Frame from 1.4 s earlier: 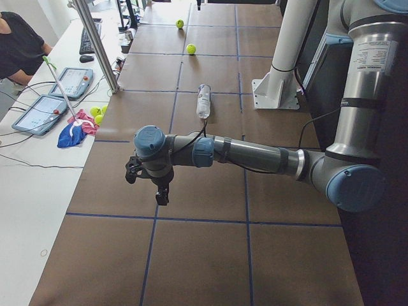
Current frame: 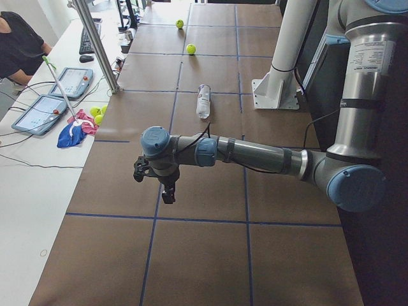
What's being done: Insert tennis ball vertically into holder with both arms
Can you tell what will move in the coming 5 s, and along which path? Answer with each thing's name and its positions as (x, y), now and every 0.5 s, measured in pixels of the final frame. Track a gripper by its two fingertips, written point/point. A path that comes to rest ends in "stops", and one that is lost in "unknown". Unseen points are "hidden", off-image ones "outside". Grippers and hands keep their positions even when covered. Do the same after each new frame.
robot's left gripper: (173, 200)/(177, 179) (174, 200)/(178, 179) (172, 195)/(177, 174) (166, 170)/(175, 152) (162, 142)/(176, 129) (175, 109)/(190, 101) (184, 90)/(198, 86) (188, 82)/(203, 81) (192, 82)/(207, 83) (196, 83)/(210, 85) (198, 86)/(212, 88)

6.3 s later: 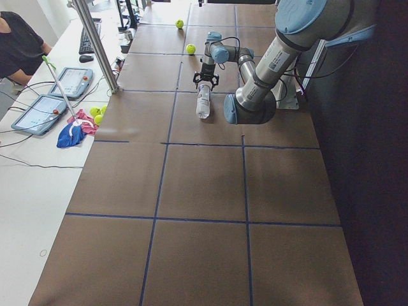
clear tennis ball can: (203, 101) (203, 99) (202, 97) (198, 88) (193, 74) (189, 64) (189, 65) (189, 66) (191, 68) (193, 72) (196, 75)
robot's left gripper: (197, 90)/(210, 92) (197, 92)/(210, 94) (197, 92)/(208, 94) (190, 76)/(200, 78) (182, 58)/(192, 56) (177, 46)/(187, 42) (178, 51)/(188, 46) (180, 57)/(189, 51) (183, 62)/(192, 56) (188, 68)/(197, 62) (189, 67)/(198, 62)
robot's right gripper: (201, 7)/(200, 2) (202, 7)/(200, 2) (202, 7)/(201, 2) (202, 8)/(201, 3) (202, 10)/(201, 6) (200, 17)/(198, 13) (193, 22)/(190, 17) (191, 28)/(187, 21) (189, 33)/(186, 26) (189, 36)/(186, 29) (190, 40)/(187, 33)

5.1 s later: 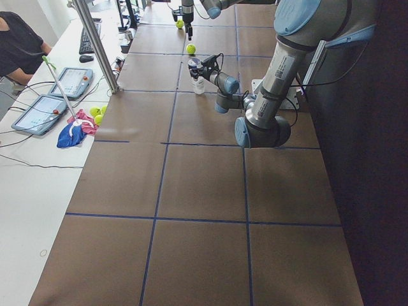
yellow tennis ball: (191, 49) (191, 49) (191, 49) (190, 48) (190, 46) (190, 45) (193, 48) (197, 53) (198, 54) (199, 55) (200, 67)
robot's right gripper: (190, 41)/(188, 34) (192, 47)/(189, 40) (194, 52)/(191, 45) (192, 52)/(190, 47) (187, 50)/(186, 46) (190, 46)/(190, 44) (195, 50)/(196, 49) (198, 55)/(198, 54) stops

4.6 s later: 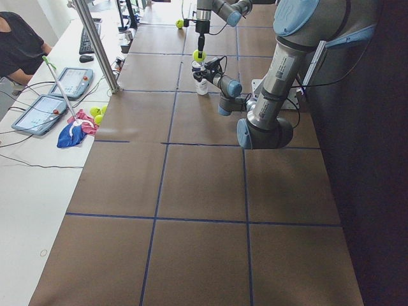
yellow tennis ball: (199, 55) (201, 69) (202, 83) (203, 88) stops
robot's right gripper: (200, 58)/(200, 56) (200, 58)/(200, 55) (199, 52)/(200, 50) (192, 40)/(193, 37) (187, 37)/(189, 34) (184, 29)/(185, 24) (183, 22)/(182, 15) (182, 22)/(181, 14) (180, 24)/(178, 16) (182, 27)/(179, 19) (182, 27)/(179, 19)

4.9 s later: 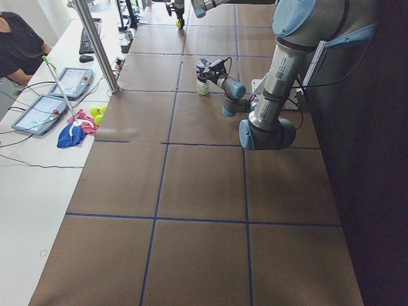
yellow tennis ball: (180, 24) (179, 23) (178, 23) (181, 25) (189, 34) (197, 43) (203, 51) (202, 52) (202, 64) (203, 80) (203, 80)
robot's right gripper: (182, 27)/(179, 19) (182, 26)/(179, 20) (179, 25)/(176, 19) (183, 24)/(182, 21) (193, 34)/(194, 33) (201, 47)/(202, 46) (203, 52)/(204, 50) (201, 53)/(202, 52) (200, 54)/(202, 52) (199, 53)/(201, 50) (192, 42)/(195, 41)

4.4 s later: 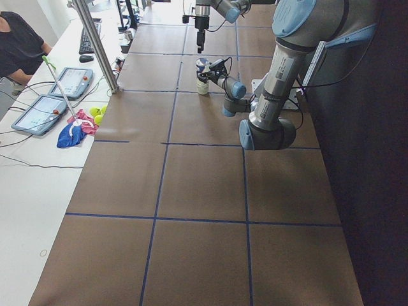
robot's left gripper: (198, 72)/(209, 64) (198, 69)/(209, 61) (200, 69)/(212, 61) (201, 65)/(214, 56) (189, 74)/(201, 64) (173, 101)/(183, 89) (155, 122)/(164, 110) (136, 137)/(145, 124) (132, 155)/(140, 141) (127, 180)/(136, 163) (134, 186)/(142, 167)
robot's right gripper: (199, 53)/(201, 50) (194, 45)/(197, 43) (184, 33)/(188, 32) (177, 24)/(180, 22) (175, 17)/(177, 14) (177, 13)/(178, 9) (180, 10)/(181, 6) (182, 10)/(182, 6) (183, 6)/(183, 1) (185, 2)/outside (188, 4)/outside

